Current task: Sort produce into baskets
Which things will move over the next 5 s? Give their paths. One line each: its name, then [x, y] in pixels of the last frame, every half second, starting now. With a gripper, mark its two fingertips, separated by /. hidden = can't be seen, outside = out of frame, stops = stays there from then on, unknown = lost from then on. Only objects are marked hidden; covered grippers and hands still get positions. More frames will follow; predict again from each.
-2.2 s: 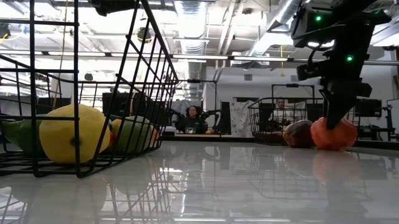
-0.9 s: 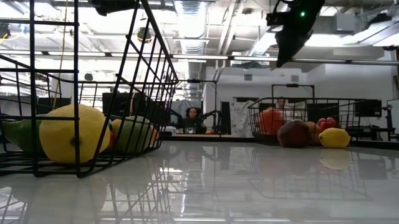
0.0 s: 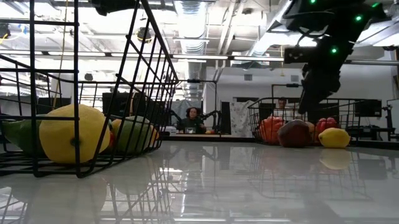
dark red mango: [295, 134] [295, 134] [293, 134] [272, 106] [191, 24] [134, 60] [109, 98] [103, 99] stops
yellow lemon: [334, 138] [334, 138] [334, 138] [334, 138] [334, 138] [334, 138] [334, 138] [334, 138] [333, 138] [331, 138] [281, 136]
yellow lemon: [75, 134] [75, 134] [75, 134] [75, 134] [75, 134] [74, 134] [71, 134] [67, 133] stops
robot's right gripper: [298, 113]/[300, 104] [295, 133]/[295, 117] [296, 143]/[295, 127] [274, 108]/[276, 98] [192, 5]/[197, 19] [161, 31]/[167, 37] [293, 111]/[293, 99] [337, 136]/[341, 122] [334, 143]/[339, 128] [334, 143]/[336, 133] [304, 123]/[306, 116]

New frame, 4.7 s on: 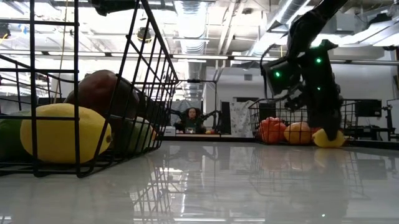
dark red mango: [102, 100] [102, 100] [102, 100] [102, 100] [102, 100] [102, 100] [102, 100] [101, 100] [100, 101] [100, 101] [89, 117]
yellow lemon: [329, 138] [248, 135] [190, 134] [174, 137] [173, 138] [174, 138] [173, 138] [186, 121] [190, 63] [139, 21] [129, 105]
yellow lemon: [66, 133] [66, 133] [66, 133] [66, 133] [66, 133] [66, 133] [66, 133] [65, 133] [64, 133] [64, 133] [47, 134]
robot's right gripper: [333, 140]/[334, 132] [269, 96]/[272, 93] [213, 42]/[214, 44] [221, 92]/[219, 99] [217, 81]/[208, 93] [191, 112]/[184, 123] [157, 148]/[156, 147] [178, 130]/[178, 131] [204, 48]/[206, 55] [142, 16]/[143, 35] [177, 44]/[178, 57]

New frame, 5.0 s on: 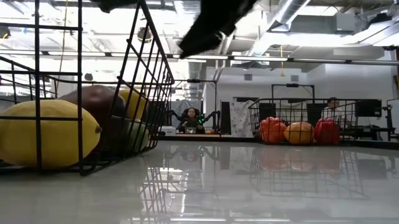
robot's left gripper: [141, 1]/outside outside outside [127, 14]/[130, 1] [112, 24]/[113, 12] [114, 44]/[115, 34] [109, 45]/[105, 33] [111, 58]/[107, 47] [108, 66]/[111, 58] stops
robot's right gripper: [177, 44]/[178, 57] [241, 72]/[242, 79] [282, 45]/[272, 61] [293, 50]/[282, 70] [309, 48]/[299, 64] [321, 40]/[311, 56] [311, 55]/[303, 69] [310, 55]/[303, 70] [310, 59]/[303, 68] stops

